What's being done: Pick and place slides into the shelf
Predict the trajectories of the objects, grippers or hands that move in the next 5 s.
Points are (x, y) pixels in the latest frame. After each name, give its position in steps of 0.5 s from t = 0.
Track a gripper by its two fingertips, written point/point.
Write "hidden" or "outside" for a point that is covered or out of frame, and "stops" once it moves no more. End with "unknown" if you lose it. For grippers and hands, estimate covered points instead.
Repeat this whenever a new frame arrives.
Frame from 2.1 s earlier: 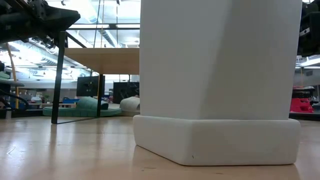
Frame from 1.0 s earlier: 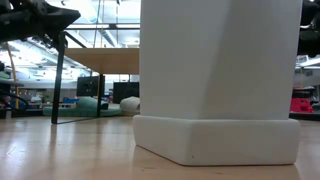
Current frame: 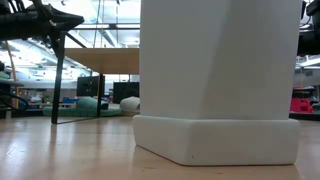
robot's left gripper: (84, 21)/(83, 19) (84, 9)/(83, 5) outside (87, 5)/outside (77, 25)/(84, 18) (76, 26)/(83, 19) (75, 26)/(82, 20) (75, 26)/(82, 20) (75, 26)/(82, 20) (73, 27)/(80, 21) (72, 28)/(79, 22)
robot's right gripper: (247, 40)/(247, 42) (248, 24)/(247, 25) (250, 21)/(251, 22) (257, 47)/(258, 47) (252, 60)/(263, 62) (257, 83)/(275, 86) (255, 83)/(272, 86) (253, 82)/(270, 86) (254, 85)/(272, 88) (251, 96)/(269, 97) (246, 103)/(264, 105)

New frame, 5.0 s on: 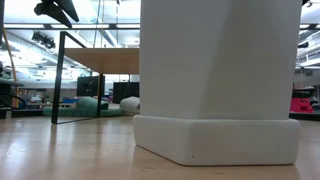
robot's right gripper: (246, 103)/(264, 105) (250, 105)/(268, 108) (246, 105)/(260, 110) (249, 101)/(265, 107) (261, 99)/(279, 104) (250, 97)/(267, 103) (244, 99)/(257, 105) (248, 102)/(249, 102) (244, 87)/(244, 87) (246, 70)/(246, 70) (240, 44)/(240, 44)

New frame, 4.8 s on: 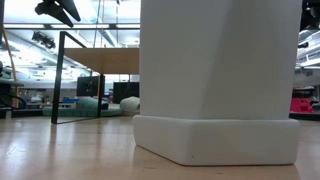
robot's left gripper: (73, 27)/(81, 22) (74, 27)/(81, 21) (99, 9)/outside outside (141, 0)/outside outside (139, 5)/outside (126, 26)/(131, 13) (110, 37)/(115, 27) (103, 33)/(107, 23) (99, 33)/(103, 24)
robot's right gripper: (243, 59)/(243, 59) (232, 17)/(232, 17) outside outside outside outside (178, 12)/(181, 19) (173, 42)/(179, 50) (174, 63)/(183, 70) (178, 77)/(188, 83) (176, 79)/(187, 86)

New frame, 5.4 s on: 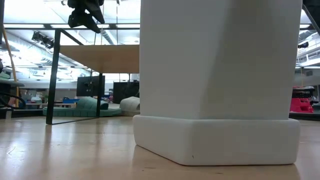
green slide sandal: hidden hidden hidden hidden hidden hidden hidden hidden (126, 35) (126, 39) (123, 44)
robot's left gripper: (99, 33)/(104, 23) (99, 33)/(104, 23) (99, 33)/(104, 24) (99, 33)/(104, 24) (99, 32)/(103, 24) (99, 32)/(103, 24) (99, 32)/(103, 24) (100, 17)/(102, 7) (95, 3)/outside stops
robot's right gripper: (176, 82)/(188, 89) (178, 89)/(190, 95) (172, 91)/(182, 98) (174, 93)/(176, 94) (173, 80)/(174, 81) (180, 54)/(182, 55) (179, 38)/(180, 40) (164, 28)/(165, 30) (148, 31)/(149, 33) (142, 38)/(142, 41) (140, 45)/(140, 47)

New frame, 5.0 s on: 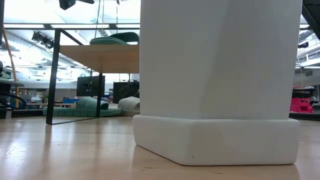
green slide sandal: (123, 44) (122, 42) (120, 43) (117, 47) (116, 48) (114, 48) (113, 48) stops
robot's right gripper: (140, 45)/(140, 47) (140, 44)/(140, 47) (137, 47)/(138, 50) (137, 50)/(137, 53) (137, 53)/(138, 56) (136, 55)/(137, 57) (135, 53)/(137, 59) (137, 58)/(139, 65) (134, 55)/(139, 67) (136, 59)/(143, 72) (136, 53)/(143, 67)

